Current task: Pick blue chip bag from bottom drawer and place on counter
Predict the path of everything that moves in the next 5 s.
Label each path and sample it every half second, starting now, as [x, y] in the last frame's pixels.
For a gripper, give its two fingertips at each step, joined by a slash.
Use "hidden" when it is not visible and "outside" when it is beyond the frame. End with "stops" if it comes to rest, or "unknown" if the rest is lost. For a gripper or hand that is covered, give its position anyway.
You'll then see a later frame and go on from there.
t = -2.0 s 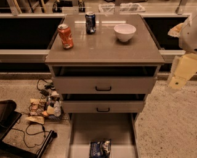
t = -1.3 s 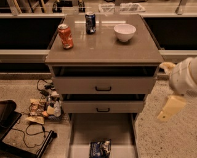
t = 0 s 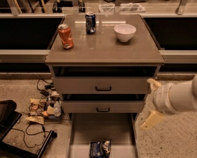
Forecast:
robot gripper with yellow fingers: [143, 128]/[148, 81] [129, 135]/[138, 92] [124, 141]/[132, 102] [121, 146]/[129, 108] [119, 148]/[126, 111] [113, 152]/[121, 118] [105, 157]/[112, 128] [101, 157]/[106, 134] [99, 157]/[102, 140] [98, 157]/[100, 145] [97, 157]/[98, 148]

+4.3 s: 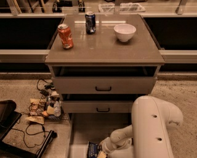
blue chip bag: [98, 152] [97, 152] [97, 152] [97, 152] [96, 151] [95, 151] [93, 150] [93, 152] [95, 152] [102, 141] [106, 133]
robot gripper with yellow fingers: [98, 157]/[100, 144] [97, 157]/[99, 147] [97, 155]/[98, 148] [96, 152]/[97, 148] [95, 151]/[96, 148] [94, 151]/[95, 147] [92, 149]/[93, 145] [93, 152]/[94, 148] [96, 152]/[97, 148] [103, 140]/[104, 136] [107, 131]/[109, 127]

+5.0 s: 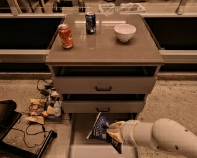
blue chip bag: [106, 133] [109, 115] [113, 97] [116, 77] [119, 52] [114, 41] [106, 39] [106, 39] [106, 43] [106, 46] [106, 46]
robot gripper with yellow fingers: [107, 131]/[109, 127] [111, 111]/[112, 107] [114, 92]/[116, 88] [118, 70]/[120, 67] [121, 44]/[123, 41] [116, 34]/[118, 31] [109, 33]/[111, 31] [109, 33]/[111, 31] [105, 36]/[113, 29] [103, 37]/[117, 23] [109, 33]/[125, 9]

